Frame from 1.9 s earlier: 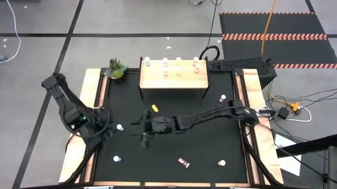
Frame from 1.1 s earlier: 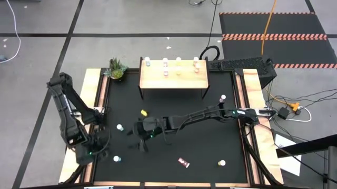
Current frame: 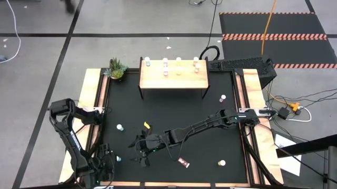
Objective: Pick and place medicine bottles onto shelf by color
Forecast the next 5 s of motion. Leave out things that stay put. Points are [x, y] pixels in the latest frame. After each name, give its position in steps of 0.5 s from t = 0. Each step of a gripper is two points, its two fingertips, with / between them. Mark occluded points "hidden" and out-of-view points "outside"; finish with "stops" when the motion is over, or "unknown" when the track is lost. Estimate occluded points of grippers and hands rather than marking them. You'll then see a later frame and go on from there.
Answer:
teal bottle with white cap: [117, 159] [117, 157] [125, 157] hidden [135, 147] [138, 146] [139, 144] [142, 130] [145, 112] [149, 94] [147, 83]
left gripper: [116, 163]/[115, 153] [117, 160]/[116, 155] [124, 160]/[124, 154] [133, 151]/[132, 145] [135, 150]/[134, 144] [137, 149]/[136, 143] [138, 149]/[137, 139] [138, 146]/[136, 134] [137, 141]/[135, 128] [136, 136]/[134, 123] [139, 122]/[133, 111]
right gripper: [130, 160]/[128, 147] [130, 162]/[128, 149] [133, 163]/[127, 152] [132, 156]/[128, 145] [134, 152]/[132, 141] [136, 150]/[134, 141] [137, 147]/[136, 141] [140, 133]/[139, 127] [144, 115]/[143, 109] [147, 98]/[147, 92] [145, 86]/[146, 80]

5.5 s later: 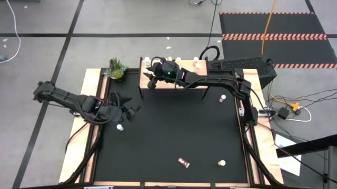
left gripper: [141, 107]/[132, 98] [142, 106]/[133, 98] [141, 106]/[133, 97] [141, 106]/[133, 97] [142, 106]/[133, 98] [135, 109]/[129, 101] [127, 114]/[123, 106] [121, 123]/[119, 115] [119, 132]/[117, 125] [117, 136]/[115, 127] [118, 136]/[114, 127]
right gripper: [143, 74]/[145, 68] [144, 73]/[147, 67] [145, 71]/[148, 66] [144, 72]/[147, 66] [144, 70]/[147, 64] [144, 84]/[146, 78] [144, 103]/[144, 96] [144, 120]/[143, 112] [143, 127]/[142, 119] [141, 132]/[140, 123] [141, 132]/[141, 124]

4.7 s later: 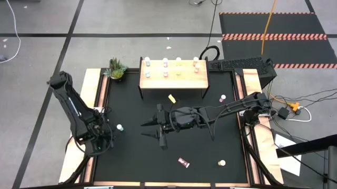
teal bottle with white cap: [120, 128] [120, 128] [120, 128] [123, 132] [137, 132] [153, 126] [156, 126] [156, 122] [153, 103] [150, 88] [146, 81]
left gripper: [116, 137]/[114, 128] [120, 135]/[114, 127] [121, 131]/[116, 127] [125, 135]/[119, 130] [137, 136]/[133, 130] [153, 130]/[152, 124] [156, 129]/[155, 123] [155, 127]/[153, 119] [149, 116]/[143, 105] [143, 106]/[134, 95] [135, 101]/[127, 90]
right gripper: [141, 134]/[140, 125] [142, 131]/[141, 123] [149, 123]/[148, 114] [150, 118]/[150, 110] [152, 123]/[151, 114] [151, 130]/[150, 121] [153, 130]/[152, 121] [153, 125]/[152, 119] [150, 104]/[150, 98] [147, 89]/[147, 83] [142, 82]/[144, 76]

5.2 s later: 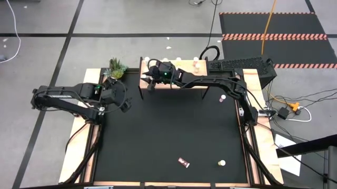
left gripper: [132, 98]/[125, 88] [129, 96]/[122, 86] [128, 94]/[121, 84] [128, 93]/[121, 83] [131, 94]/[124, 84] [137, 96]/[130, 86] [143, 98]/[137, 88] stops
right gripper: [140, 79]/[142, 74] [142, 79]/[143, 74] [142, 80]/[144, 74] [142, 81]/[144, 75] [154, 85]/[156, 78] [184, 94]/[185, 85] [213, 102]/[213, 93] [217, 103]/[218, 94] [219, 103]/[220, 94] stops

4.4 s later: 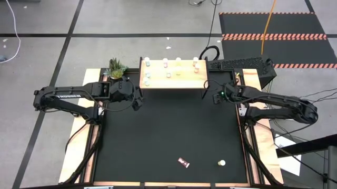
pink bottle with white cap: hidden hidden hidden [190, 101] [185, 97] [177, 91] [168, 85] [166, 82] stops
right gripper: [220, 102]/[221, 94] [220, 102]/[221, 95] [210, 102]/[211, 96] [195, 103]/[195, 97] [183, 100]/[184, 94] [175, 94]/[176, 88] [166, 87]/[168, 82] [163, 84]/[166, 79] [164, 83]/[166, 77] [165, 83]/[166, 75] [165, 82]/[166, 73]

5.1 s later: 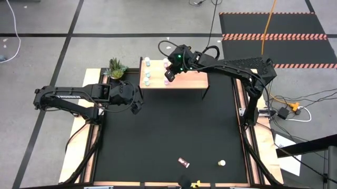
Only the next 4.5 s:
left gripper: [144, 102]/[138, 92] [144, 102]/[138, 92] [144, 102]/[138, 92] [144, 102]/[138, 92] [145, 104]/[139, 94] [147, 108]/[140, 98] [155, 123]/[147, 112] [161, 136]/[159, 123] [168, 149]/[170, 135] [174, 163]/[181, 146]
right gripper: [165, 82]/[166, 72] [166, 81]/[167, 71] [166, 81]/[167, 69] [166, 80]/[167, 69] [171, 76]/[170, 67] [180, 74]/[181, 67] [192, 86]/[192, 79] [195, 104]/[196, 98] [198, 122]/[200, 117] [201, 140]/[203, 135]

